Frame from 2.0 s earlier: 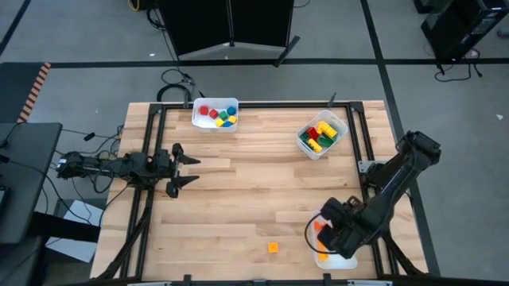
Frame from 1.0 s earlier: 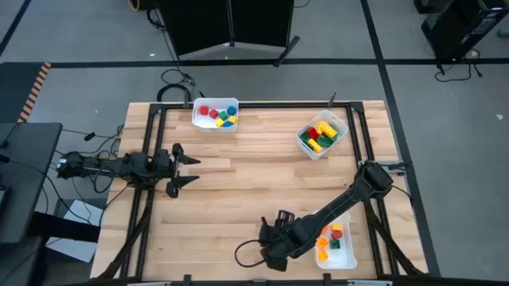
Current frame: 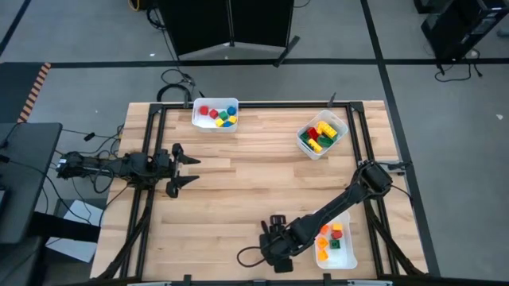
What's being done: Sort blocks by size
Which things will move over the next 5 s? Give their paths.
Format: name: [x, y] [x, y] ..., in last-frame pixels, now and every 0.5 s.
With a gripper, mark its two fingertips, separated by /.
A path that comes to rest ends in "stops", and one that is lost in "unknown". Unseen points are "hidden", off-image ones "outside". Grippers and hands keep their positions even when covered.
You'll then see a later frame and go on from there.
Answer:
robot's right gripper: [272, 254]/[271, 240] [272, 249]/[271, 236] [272, 246]/[272, 238] [269, 234]/[271, 225] [319, 221]/[324, 214] [327, 245]/[331, 238] [324, 242]/[331, 233] [323, 244]/[332, 229] [329, 244]/[337, 228] [330, 241]/[339, 224] [295, 222]/[305, 206]

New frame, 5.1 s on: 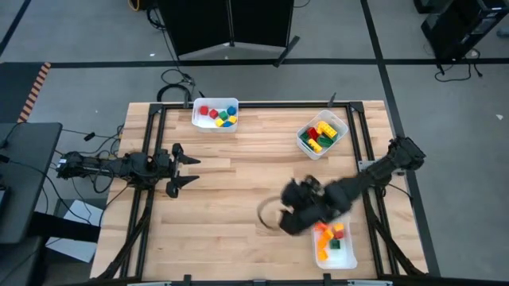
robot's right gripper: [285, 214]/[295, 198] [258, 163]/[267, 147] [256, 159]/[261, 143] [288, 164]/[290, 148] [304, 173]/[304, 158] [310, 173]/[309, 158] [313, 174]/[311, 158] [318, 174]/[316, 158] stops

